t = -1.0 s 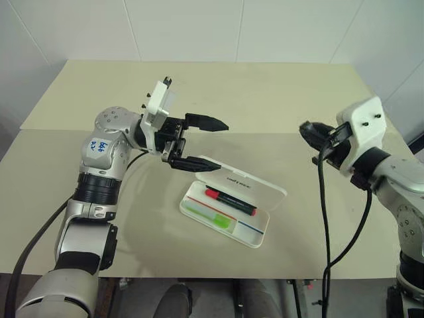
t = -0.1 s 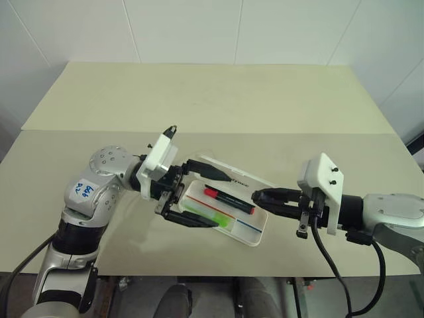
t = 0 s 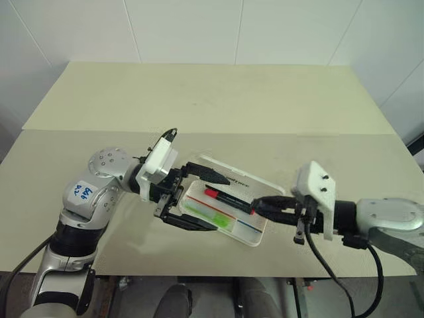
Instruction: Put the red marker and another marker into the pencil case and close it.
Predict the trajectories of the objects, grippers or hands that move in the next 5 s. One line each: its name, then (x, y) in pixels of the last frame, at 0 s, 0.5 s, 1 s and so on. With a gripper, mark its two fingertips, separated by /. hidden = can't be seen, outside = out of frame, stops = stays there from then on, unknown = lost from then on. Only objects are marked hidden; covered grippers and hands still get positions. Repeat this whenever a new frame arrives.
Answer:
small dark eraser: (262, 205) (256, 213) (250, 220) (249, 222) (247, 225) (246, 229) stops
left gripper: (230, 183)/(218, 229) (213, 189)/(200, 232) (196, 194)/(182, 235) (174, 189)/(164, 226) (160, 183)/(152, 220) (163, 180)/(155, 217) (172, 168)/(166, 206) (169, 130)/(171, 165) (172, 121)/(174, 144) (177, 120)/(178, 130) (188, 122)/(188, 124)
right gripper: (254, 200)/(252, 208) (249, 207)/(247, 215) (244, 214)/(241, 221) (242, 215)/(239, 222) (242, 213)/(237, 226) (244, 207)/(235, 231) (250, 204)/(240, 232) (264, 191)/(252, 224) (281, 182)/(265, 213) (298, 174)/(279, 203) (320, 175)/(297, 203)

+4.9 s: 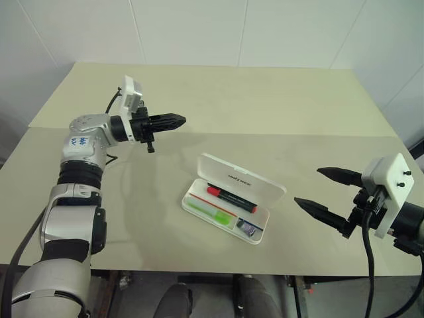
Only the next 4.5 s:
white pencil case: (231, 201) (229, 201) (228, 201) (225, 206) (223, 210) stops
left gripper: (185, 119)/(185, 121) (200, 138)/(200, 140) (215, 157)/(215, 159) (208, 176)/(208, 178) (200, 197)/(200, 199) (199, 202)/(199, 204) (201, 200)/(200, 202) (205, 188)/(205, 191) (202, 170)/(205, 180) (197, 160)/(195, 186)
right gripper: (317, 170)/(294, 198) (333, 193)/(311, 224) (348, 215)/(327, 250) (343, 210)/(323, 245) (337, 203)/(317, 238) (332, 202)/(313, 238) (331, 199)/(312, 235) (327, 191)/(311, 226) (318, 187)/(305, 222) (315, 184)/(304, 219)

